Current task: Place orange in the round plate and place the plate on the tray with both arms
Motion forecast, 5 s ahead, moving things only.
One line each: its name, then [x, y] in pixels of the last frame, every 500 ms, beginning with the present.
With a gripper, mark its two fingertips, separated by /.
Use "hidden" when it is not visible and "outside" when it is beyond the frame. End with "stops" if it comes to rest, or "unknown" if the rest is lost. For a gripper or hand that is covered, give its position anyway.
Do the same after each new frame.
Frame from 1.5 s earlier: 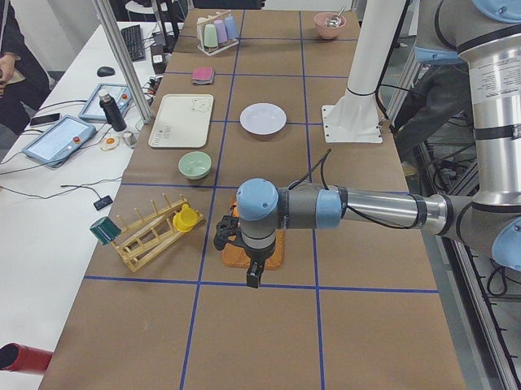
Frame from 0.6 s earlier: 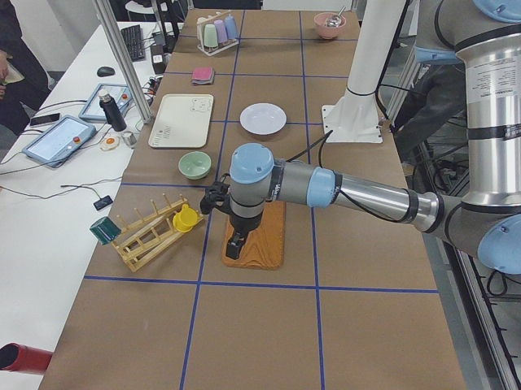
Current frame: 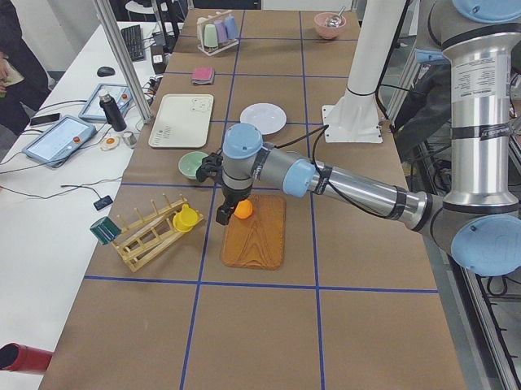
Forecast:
orange: [243, 209] [243, 209] [243, 209] [243, 209] [244, 199] [245, 178] [247, 133] [256, 118] [263, 114] stops
robot's left gripper: [225, 225]/[241, 203] [234, 206]/[241, 186] [232, 210]/[239, 191] [235, 216]/[242, 198] [238, 218]/[244, 202] [236, 187]/[242, 173] [243, 141]/[245, 128] [255, 120]/[255, 109] [263, 123]/[263, 112] [262, 122]/[262, 110] [242, 128]/[245, 115]
robot's right gripper: [257, 9]/[255, 2] [255, 13]/[254, 5] [255, 14]/[254, 6] [255, 14]/[254, 6] [255, 14]/[254, 6] [254, 14]/[253, 6] [252, 15]/[250, 7] [250, 16]/[247, 9] [250, 17]/[247, 9] [250, 17]/[247, 10] [247, 21]/[246, 15]

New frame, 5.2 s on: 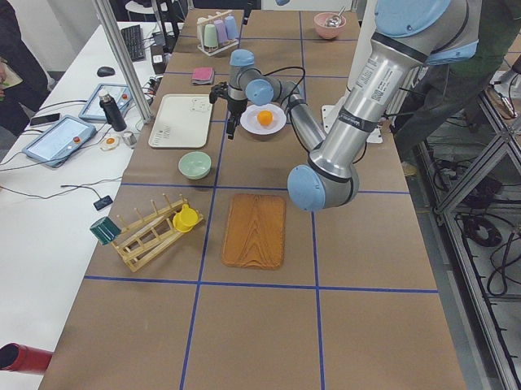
orange: [265, 118] hidden [265, 118] [265, 118] [265, 118] [265, 118] [265, 118] [260, 119] [255, 120] [246, 118] [224, 111]
white round plate: [263, 119] [263, 119] [263, 119] [263, 119] [263, 119] [263, 119] [263, 119] [261, 119] [258, 119] [251, 117] [231, 110]
robot's left gripper: [231, 139]/[237, 126] [208, 179]/[221, 164] [205, 236]/[219, 214] [229, 273]/[238, 244] [241, 281]/[247, 251] stops
robot's right gripper: [246, 26]/[247, 21] [245, 32]/[250, 33] [248, 47]/[255, 52] [264, 67]/[271, 74] [273, 82]/[279, 89] [271, 93]/[277, 99] [270, 101]/[277, 105] [269, 108]/[274, 111] [269, 110]/[272, 111] [264, 105]/[265, 106] [254, 95]/[255, 96]

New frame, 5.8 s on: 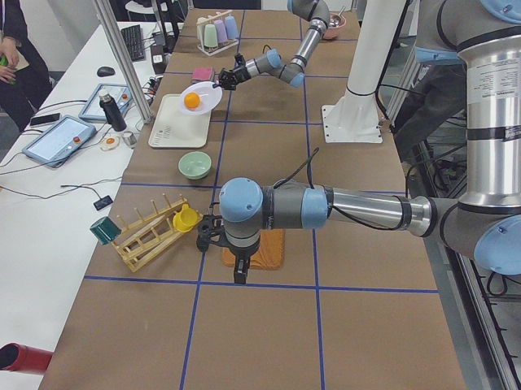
orange: [192, 101] [182, 107] [176, 111] [178, 114] stops
white round plate: [200, 98] [191, 104] [184, 109] stops
robot's left gripper: [242, 278]/[248, 247] [242, 274]/[248, 244] [242, 272]/[248, 242] [241, 270]/[247, 240] [242, 271]/[248, 241] [247, 274]/[252, 244] [248, 275]/[253, 245] [252, 279]/[257, 249] [256, 284]/[260, 253] stops
robot's right gripper: [215, 87]/[215, 88] [201, 97]/[201, 98] [199, 100]/[199, 100] [203, 96]/[211, 103] [206, 90]/[217, 91] [208, 65]/[215, 60] [217, 36]/[218, 28] [235, 14]/[233, 5] [253, 7]/[250, 0] [262, 3]/outside [266, 3]/outside

